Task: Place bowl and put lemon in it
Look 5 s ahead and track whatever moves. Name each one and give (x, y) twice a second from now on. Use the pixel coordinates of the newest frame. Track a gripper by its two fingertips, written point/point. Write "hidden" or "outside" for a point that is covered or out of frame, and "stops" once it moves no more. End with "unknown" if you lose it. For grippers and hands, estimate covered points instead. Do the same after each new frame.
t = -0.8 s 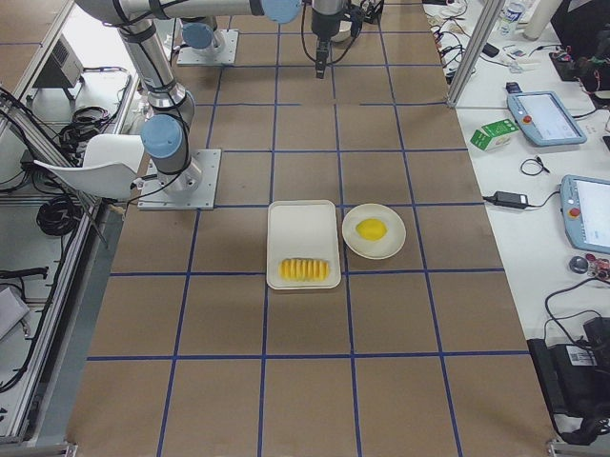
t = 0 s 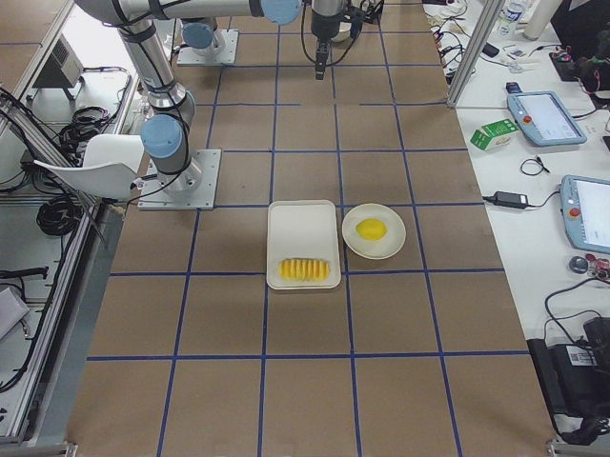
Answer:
yellow lemon: (372, 229) (372, 229) (372, 229) (372, 229) (372, 229) (372, 229) (372, 229) (372, 229) (368, 220) (365, 210) (361, 196)
white bowl: (337, 28) hidden hidden hidden (337, 28) (337, 28) (337, 28) (337, 28) (337, 41) (335, 57) (335, 72)
right gripper: (319, 80)/(320, 73) (326, 101)/(328, 93) (333, 122)/(335, 113) (347, 154)/(349, 144) (367, 196)/(368, 185) (376, 219)/(376, 207) (377, 228)/(377, 215) (379, 238)/(377, 223) (376, 229)/(375, 215) (372, 218)/(371, 204) (367, 204)/(367, 190)
left gripper: outside outside outside outside (334, 18)/(334, 13) (334, 19)/(334, 14) (335, 20)/(335, 16) (335, 21)/(335, 18) (335, 34)/(335, 31) (334, 50)/(334, 47) (334, 64)/(334, 61)

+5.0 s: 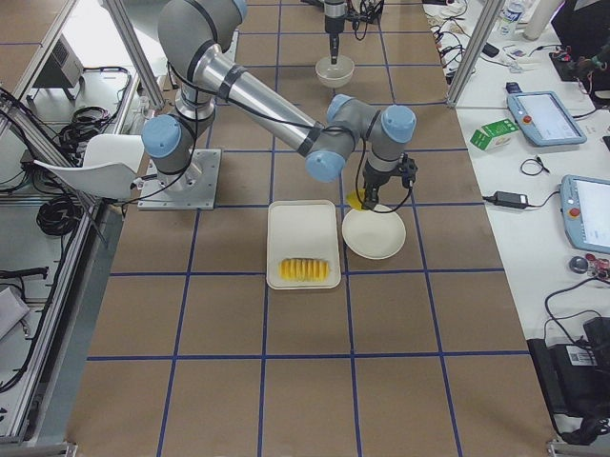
yellow lemon: (361, 200) (357, 161) (352, 121) (348, 97) (346, 86) (343, 80) (340, 86) (338, 90) stops
white bowl: (335, 71) (336, 80) (338, 88) stops
right gripper: (368, 208)/(368, 194) (361, 168)/(362, 155) (355, 128)/(356, 117) (350, 104)/(352, 92) (348, 92)/(349, 82) (345, 87)/(346, 76) (342, 92)/(344, 83) (341, 96)/(343, 86) (340, 99)/(343, 88) (348, 90)/(349, 81) (342, 89)/(343, 80)

